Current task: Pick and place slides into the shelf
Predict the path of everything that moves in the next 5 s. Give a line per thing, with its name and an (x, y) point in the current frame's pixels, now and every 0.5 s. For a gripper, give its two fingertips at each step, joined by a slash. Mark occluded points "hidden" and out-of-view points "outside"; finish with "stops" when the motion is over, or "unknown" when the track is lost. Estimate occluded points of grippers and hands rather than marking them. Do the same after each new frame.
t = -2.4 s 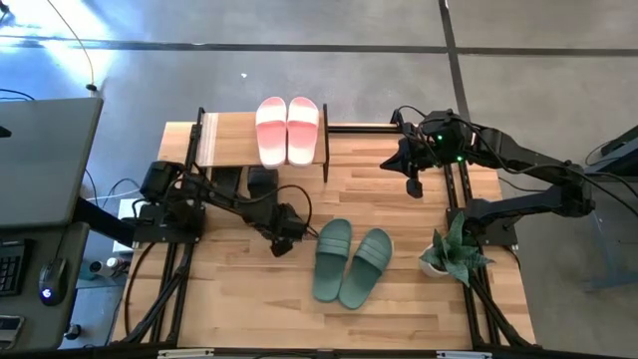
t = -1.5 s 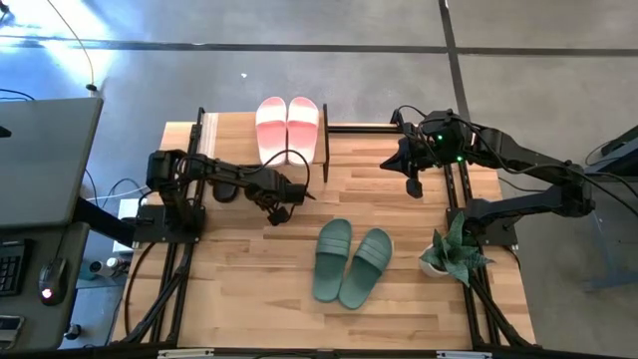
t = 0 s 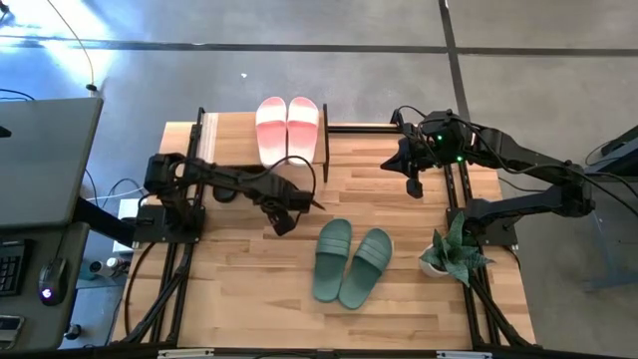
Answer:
green slide sandal: (332, 259) (332, 259) (332, 259) (332, 259) (332, 259) (332, 257) (333, 254) (330, 244) (327, 233) (313, 222) (272, 212)
robot's left gripper: (270, 203)/(275, 212) (289, 212)/(294, 222) (302, 236)/(306, 248) (332, 261)/(332, 275) (332, 258)/(330, 268) (333, 244)/(332, 254) (333, 232)/(333, 242) (329, 235)/(329, 236) (327, 218)/(327, 218) (318, 199)/(318, 199) (264, 195)/(264, 195)
robot's right gripper: (380, 167)/(380, 167) (383, 170)/(383, 170) (392, 173)/(392, 173) (403, 172)/(403, 172) (404, 172)/(404, 172) (404, 171)/(404, 171) (404, 171)/(404, 171) (404, 171)/(404, 171) (404, 171)/(404, 171) (407, 170)/(407, 170) (406, 165)/(406, 165)

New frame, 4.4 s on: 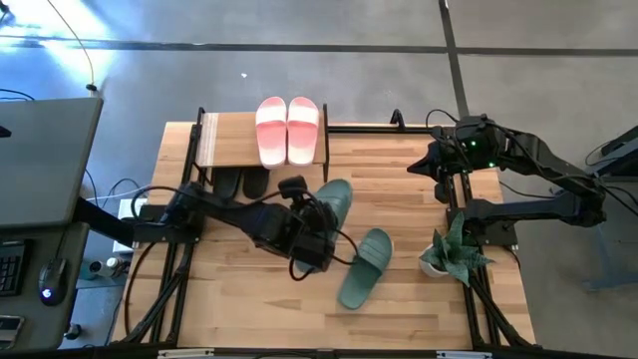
green slide sandal: (323, 225) (271, 210) (274, 219) (280, 191) (280, 183) (282, 185) (282, 185) (282, 185) (282, 185) (282, 183) (283, 176)
robot's left gripper: (319, 201)/(319, 202) (267, 192)/(267, 192) (269, 202)/(269, 202) (278, 180)/(278, 180) (280, 172)/(280, 172) (280, 172)/(281, 177) (279, 176)/(281, 185) (279, 194)/(280, 203) (285, 252)/(285, 254) (293, 240)/(293, 240) (290, 224)/(290, 224)

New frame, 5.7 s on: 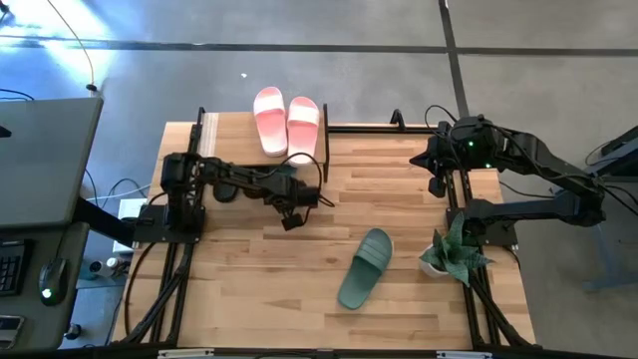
robot's left gripper: (284, 201)/(284, 201) (285, 202)/(285, 202) (288, 204)/(290, 209) (291, 209)/(295, 217) (298, 226)/(302, 234) (306, 231)/(309, 237) (273, 225)/(275, 231) (245, 204)/(248, 210) (243, 197)/(246, 204) (237, 197)/(240, 204) (235, 210)/(235, 217)
robot's right gripper: (409, 161)/(409, 161) (409, 162)/(409, 162) (409, 162)/(409, 162) (409, 163)/(409, 163) (409, 164)/(409, 164) (410, 170)/(410, 170) (408, 175)/(408, 175) (400, 163)/(400, 163) (388, 180)/(388, 180) (390, 188)/(391, 185) (376, 213)/(381, 204)

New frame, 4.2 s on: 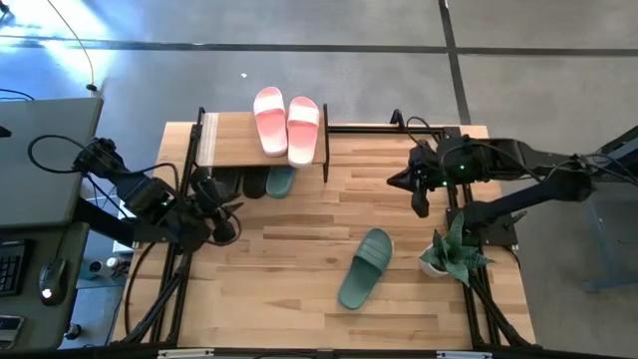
green slide sandal: (366, 268) (366, 268) (366, 268) (366, 268) (366, 268) (366, 268) (366, 267) (366, 265) (362, 264) (340, 246) (313, 239)
robot's left gripper: (241, 196)/(244, 202) (235, 199)/(237, 206) (234, 218)/(234, 225) (233, 224)/(231, 231) stops
robot's right gripper: (387, 182)/(387, 182) (392, 197)/(395, 190) (371, 233)/(375, 224) (369, 264)/(374, 257) (365, 267)/(371, 260) (373, 268)/(380, 259) (373, 264)/(380, 254) (377, 258)/(381, 253) (377, 253)/(377, 252) (347, 227)/(347, 227) (296, 210)/(296, 210)

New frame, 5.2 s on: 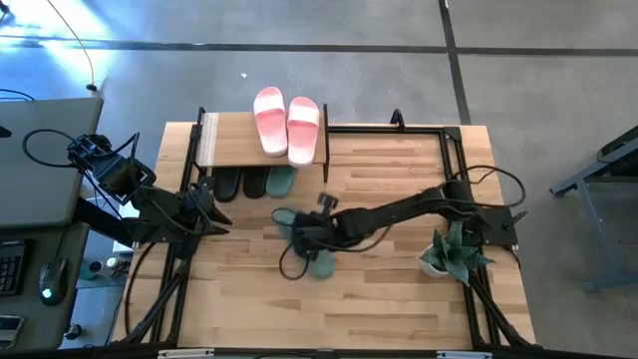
green slide sandal: (303, 242) (307, 208) (307, 203) (307, 200) (308, 197) (308, 198) (307, 199) (307, 201) (306, 202) (308, 211) (305, 216)
robot's right gripper: (303, 220)/(303, 220) (317, 193)/(317, 193) (315, 182)/(315, 182) (318, 187)/(318, 187) (316, 181)/(316, 181) (316, 179)/(316, 179) (314, 188)/(317, 183) (317, 191)/(322, 186) (312, 194)/(316, 188) (311, 200)/(315, 194) (310, 204)/(313, 199)

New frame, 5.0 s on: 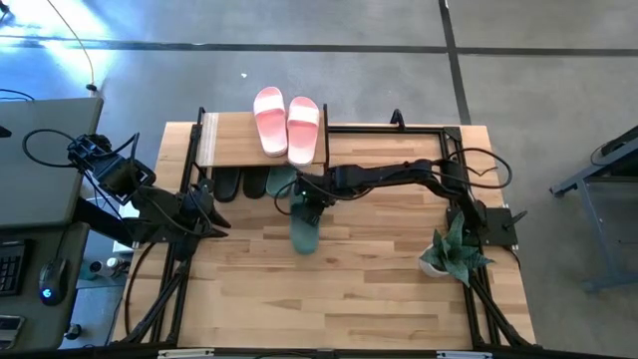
green slide sandal: (305, 216) (306, 219) (306, 219) (306, 219) (306, 219) (307, 209) (309, 197) (311, 184) (314, 168) stops
robot's right gripper: (310, 204)/(313, 199) (309, 213)/(312, 207) (313, 219)/(315, 213) (324, 270)/(324, 269) (303, 273)/(303, 273) (302, 253)/(302, 253) (300, 233)/(300, 233) (302, 215)/(302, 215) (303, 200)/(303, 200) (300, 198)/(300, 198) (296, 215)/(296, 215)

